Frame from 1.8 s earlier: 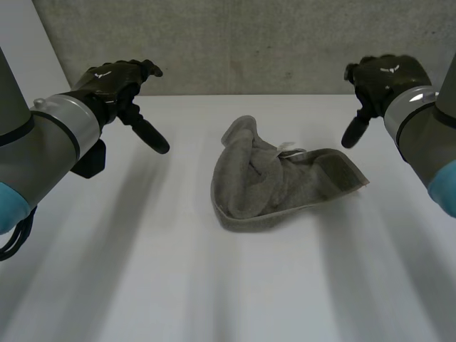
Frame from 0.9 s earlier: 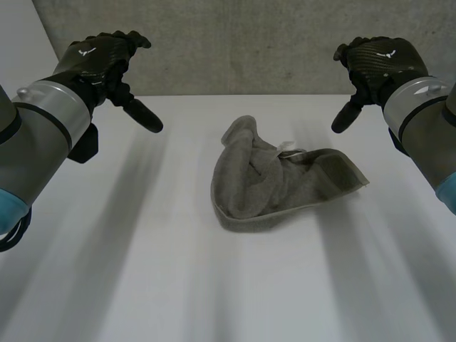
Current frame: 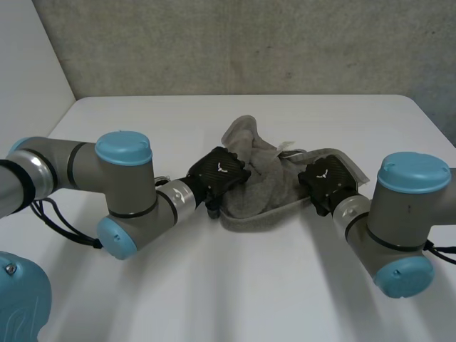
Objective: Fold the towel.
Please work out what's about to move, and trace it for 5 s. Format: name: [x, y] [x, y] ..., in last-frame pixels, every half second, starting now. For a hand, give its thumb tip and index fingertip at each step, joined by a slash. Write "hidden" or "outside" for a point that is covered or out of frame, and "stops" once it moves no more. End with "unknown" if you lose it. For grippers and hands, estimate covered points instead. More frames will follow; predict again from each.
grey towel: [275, 179] [278, 175] [279, 175] [265, 167] [238, 90] [222, 77] [214, 135] [206, 183] stops
left robot hand: [214, 215]/[249, 174] [217, 211]/[249, 173] [232, 196]/[256, 168] [196, 144]/[211, 117] outside outside outside [121, 205]/[134, 145] [107, 247]/[113, 206] [124, 258]/[133, 222] [127, 230]/[129, 205]
right robot hand: [318, 209]/[304, 185] [362, 185]/[360, 171] [363, 178]/[361, 165] [359, 148]/[350, 133] outside outside outside [329, 207]/[323, 189] [320, 219]/[316, 199] [318, 226]/[315, 204] [318, 228]/[315, 207]

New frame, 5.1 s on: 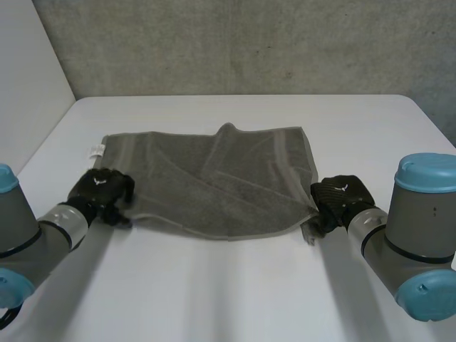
grey towel: [204, 182] [204, 180] [204, 178] [208, 174] [211, 176] [210, 178] [211, 174] [212, 165] [227, 185] [240, 200] [239, 191]
left robot hand: [127, 223]/[128, 202] [126, 212]/[125, 190] [125, 212]/[125, 192] [106, 195]/[113, 173] [98, 205]/[107, 181] [95, 207]/[104, 182] [89, 201]/[98, 176] [81, 193]/[90, 168] [89, 190]/[97, 167] [111, 178]/[118, 158] [128, 168]/[134, 139]
right robot hand: [318, 228]/[316, 207] [320, 229]/[316, 209] [320, 229]/[317, 209] [326, 203]/[320, 185] [326, 209]/[317, 190] [322, 221]/[311, 199] [330, 208]/[320, 185] [346, 179]/[340, 158] [358, 174]/[348, 154] [353, 175]/[338, 158] [338, 175]/[322, 153]

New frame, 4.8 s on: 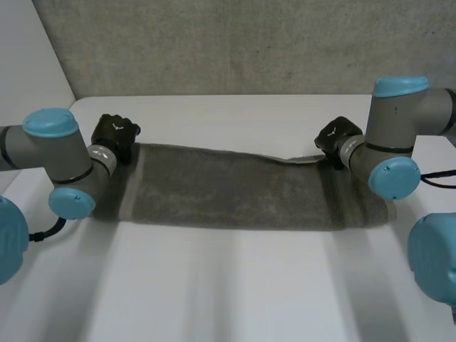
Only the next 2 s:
grey towel: [239, 190] [239, 192] [239, 193] [251, 194] [296, 195]
left robot hand: [128, 160]/[135, 141] [128, 180]/[134, 135] [129, 198]/[133, 132] [128, 206]/[133, 140] [126, 207]/[130, 140]
right robot hand: [336, 166]/[323, 152] [341, 189]/[321, 154] [350, 212]/[327, 162] [385, 219]/[374, 185] [445, 188]/[439, 167]

